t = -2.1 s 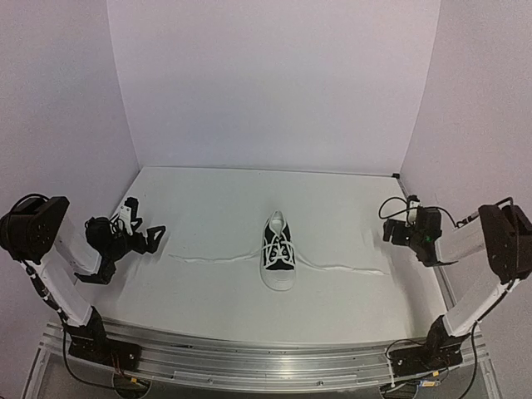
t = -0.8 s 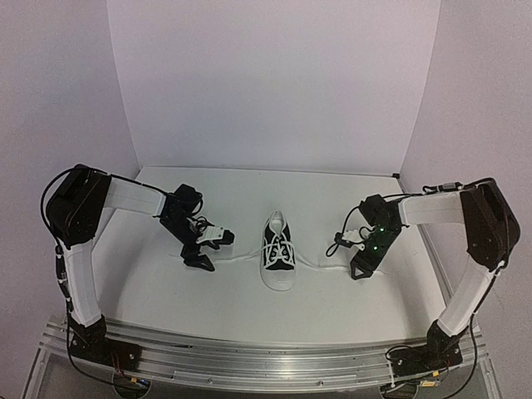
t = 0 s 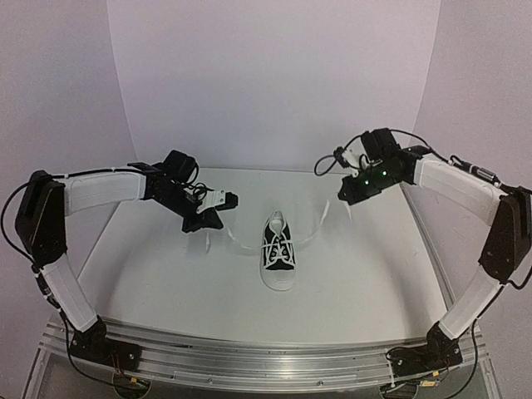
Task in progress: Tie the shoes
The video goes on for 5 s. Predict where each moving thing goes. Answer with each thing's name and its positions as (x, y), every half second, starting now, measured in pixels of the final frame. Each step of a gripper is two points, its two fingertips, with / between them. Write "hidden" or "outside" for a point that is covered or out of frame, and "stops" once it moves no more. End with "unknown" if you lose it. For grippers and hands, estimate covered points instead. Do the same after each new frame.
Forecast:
white shoelace end: (231, 238) (232, 234) (230, 243) (222, 241) (221, 239) (221, 239) (221, 238) (223, 244) (227, 252) (235, 260) (237, 263)
white shoelace end: (322, 221) (252, 231) (236, 245) (234, 249) (234, 249) (234, 249) (235, 250) (235, 252) (239, 259) (256, 265) (265, 269)
robot's left gripper: (221, 227)/(221, 228) (225, 227)/(225, 228) (224, 226)/(224, 227) (216, 226)/(216, 226) (215, 223)/(215, 224) (216, 220)/(216, 221) (216, 222)/(216, 223) (216, 226)/(216, 227) (224, 249)/(224, 250) (241, 242)/(235, 260) (261, 218)/(262, 225)
robot's right gripper: (339, 198)/(339, 198) (240, 211)/(240, 211) (231, 216)/(249, 212) (215, 280)/(228, 266) (219, 274)/(233, 261) (214, 266)/(226, 253) (224, 268)/(235, 257) (235, 264)/(235, 264) (240, 261)/(240, 261) (276, 276)/(276, 276) (283, 272)/(283, 272)

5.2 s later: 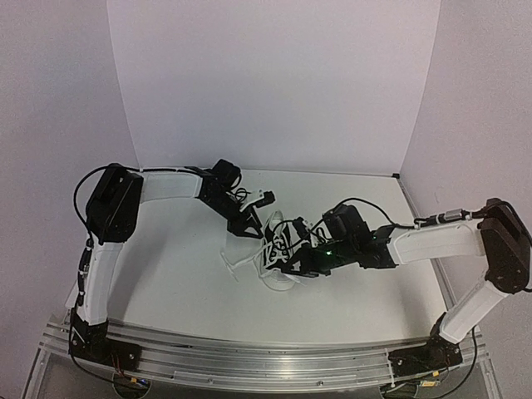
white shoelace end: (266, 269) (266, 269) (268, 265) (268, 249) (267, 237) stops
robot's left gripper: (261, 228)/(262, 237) (262, 243)/(262, 251) (263, 244)/(264, 245) (267, 228)/(267, 228) (266, 238)/(266, 238) (270, 241)/(271, 243) (264, 220)/(264, 225) (250, 249)/(247, 256) (248, 235)/(244, 244) (255, 216)/(254, 224) (263, 230)/(261, 239)
robot's right gripper: (282, 270)/(282, 270) (282, 269)/(282, 269) (280, 260)/(280, 260) (274, 235)/(274, 235) (269, 229)/(269, 229) stops

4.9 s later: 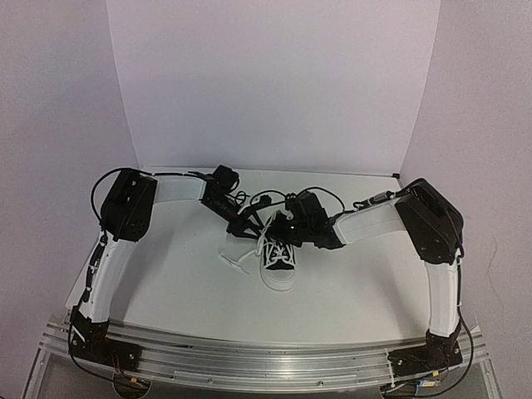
white shoelace end: (238, 261) (236, 259) (236, 259) (238, 257) (239, 254) (239, 254) (240, 252) (248, 246) (278, 233) (323, 236) (331, 247)
white shoelace end: (263, 234) (262, 235) (259, 235) (257, 235) (256, 234) (256, 234) (256, 233) (256, 231) (256, 233) (246, 231) (237, 231)
robot's left gripper: (263, 229)/(262, 239) (265, 228)/(263, 239) (261, 232)/(260, 236) (258, 233)/(257, 233) (257, 232)/(257, 232) (257, 232)/(257, 233) (259, 229)/(259, 229) (257, 230)/(257, 230) (247, 233)/(247, 233) (230, 224)/(230, 225) (198, 225)/(198, 226)
robot's right gripper: (270, 231)/(270, 231) (262, 232)/(262, 232) (262, 231)/(262, 231) (255, 226)/(266, 229) (238, 256)/(251, 246) (233, 267)/(245, 253) (232, 266)/(243, 254) (246, 267)/(246, 267) (299, 226)/(299, 226) (383, 234)/(383, 234) (383, 261)/(383, 261)

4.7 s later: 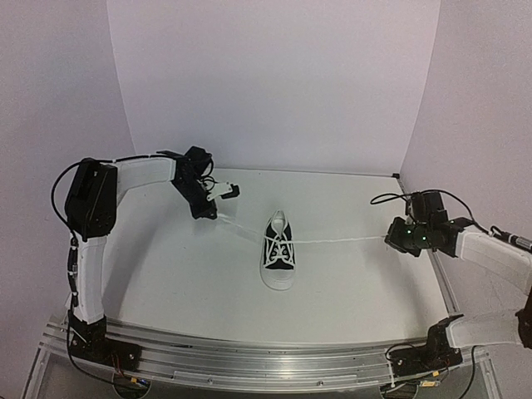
white shoelace end: (333, 240) (330, 251) (325, 259) stops
white shoelace end: (240, 229) (235, 232) (243, 225) (247, 205) (248, 203) (250, 206) (254, 228) (258, 243) (258, 243) (259, 245) (260, 247)
robot's left gripper: (214, 218)/(214, 219) (199, 226)/(199, 226) (215, 200)/(215, 201) (226, 188)/(226, 188) (225, 187)/(226, 187) (225, 187)/(226, 187) (224, 241)/(223, 255) (260, 227)/(265, 240) (268, 225)/(276, 233) (271, 226)/(277, 230) (276, 230)/(276, 230)
robot's right gripper: (388, 237)/(388, 237) (379, 263)/(379, 263) (364, 226)/(387, 235) (252, 229)/(264, 216) (252, 230)/(258, 224) (260, 226)/(260, 226) (267, 227)/(267, 227) (269, 222)/(269, 222) (268, 218)/(268, 218) (267, 217)/(267, 217) (265, 218)/(278, 219)

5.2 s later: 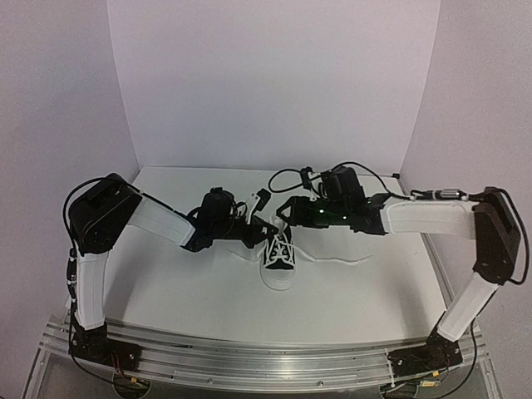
white shoelace end: (324, 259) (324, 259) (324, 259) (319, 257) (269, 216) (265, 232) stops
robot's left gripper: (276, 231)/(276, 231) (280, 237)/(280, 237) (279, 241)/(280, 242) (280, 242)/(280, 243) (280, 245)/(280, 246) (279, 246)/(279, 247) (280, 245)/(280, 245) (280, 245)/(280, 246) (279, 245)/(279, 245) (279, 246)/(279, 246) (275, 241)/(279, 258)
robot's right gripper: (278, 213)/(294, 215) (366, 241)/(385, 249) (360, 253)/(374, 259) (358, 249)/(358, 249) (250, 176)/(250, 176) (237, 188)/(253, 197) (296, 185)/(314, 195) (269, 233)/(281, 230) (260, 227)/(267, 226) (265, 233)/(270, 233) (275, 232)/(275, 232)

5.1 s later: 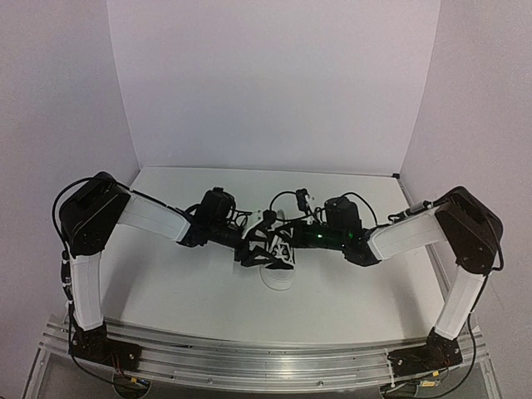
white shoelace end: (264, 236) (262, 238) (262, 239) (261, 248) (271, 255) stops
white shoelace end: (261, 255) (261, 255) (261, 253) (262, 249) (266, 249) stops
robot's left gripper: (273, 239)/(275, 259) (243, 216)/(242, 234) (246, 244)/(246, 245) (256, 258)/(256, 259) (285, 266)/(285, 267) (282, 263)/(282, 263) (281, 259)/(281, 260) (277, 262)/(277, 263) (277, 262)/(277, 262) (275, 253)/(274, 265) (280, 237)/(278, 256)
robot's right gripper: (276, 231)/(276, 231) (277, 227)/(277, 227) (275, 224)/(275, 224) (271, 218)/(271, 218) (268, 227)/(268, 227) (263, 234)/(275, 238) (271, 223)/(287, 228) (283, 232)/(295, 242) (282, 253)/(284, 256) (281, 253)/(282, 253) (279, 247)/(279, 247)

